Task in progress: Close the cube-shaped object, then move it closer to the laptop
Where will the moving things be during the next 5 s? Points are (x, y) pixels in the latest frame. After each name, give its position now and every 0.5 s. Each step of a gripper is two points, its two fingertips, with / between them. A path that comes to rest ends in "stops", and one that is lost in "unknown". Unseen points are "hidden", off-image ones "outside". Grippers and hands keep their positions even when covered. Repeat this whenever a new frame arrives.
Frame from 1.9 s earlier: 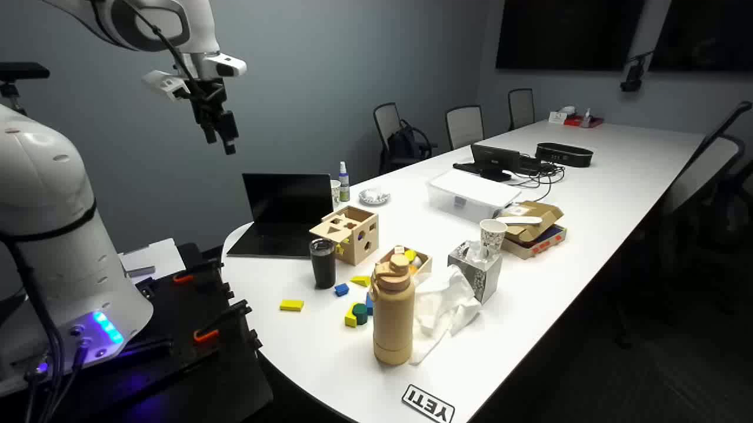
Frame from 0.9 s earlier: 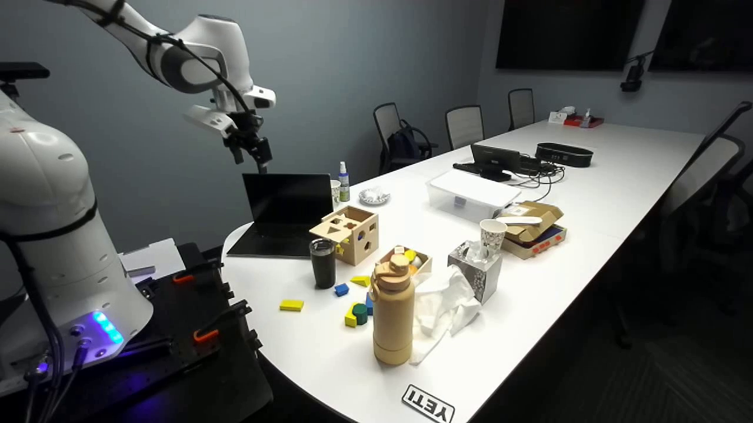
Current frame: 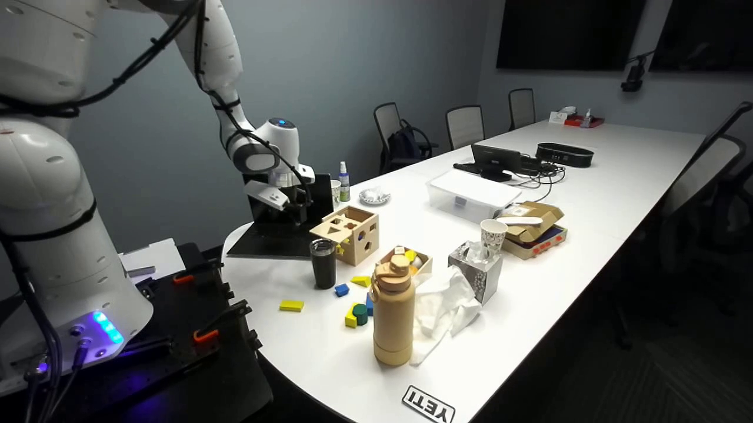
gripper: (296, 228)/(276, 218) (320, 234)/(300, 227) (325, 225)/(305, 220) (336, 224)/(318, 221) (333, 234)/(315, 230) (333, 240)/(315, 236) (339, 235)/(322, 230) (343, 227)/(326, 223) (343, 212)/(325, 209) (337, 209)/(319, 207) (339, 214)/(321, 213)

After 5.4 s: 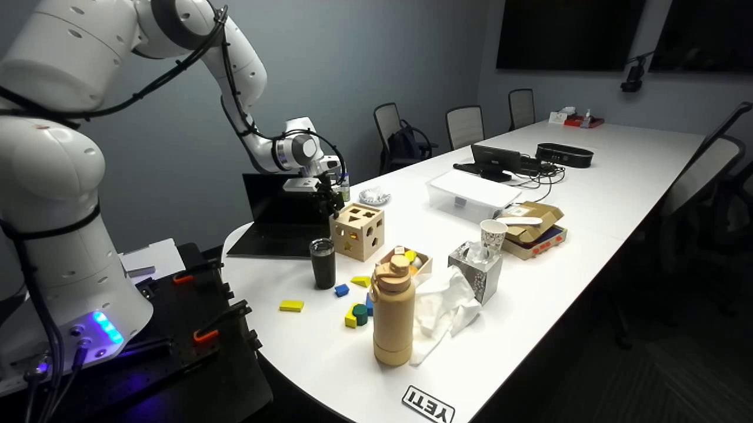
wooden shape-sorter cube: (358, 231) (358, 231) (361, 221) (348, 213) (319, 212) (286, 224) (268, 240) (270, 250) (272, 259) stops
gripper: (338, 217)/(328, 217) (337, 217)/(333, 217) (340, 212)/(336, 212) (332, 198)/(329, 197) (296, 194)/(293, 193) (267, 203)/(263, 202) (238, 220)/(235, 219) (235, 231)/(231, 230) (248, 238)/(245, 237) (251, 244)/(248, 243) (254, 239)/(241, 233)

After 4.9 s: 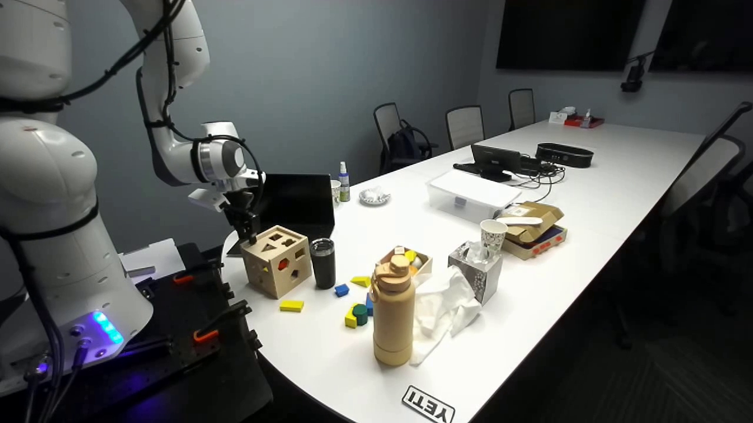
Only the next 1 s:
gripper: (254, 241)/(244, 237) (264, 217)/(246, 209) (286, 190)/(268, 181)

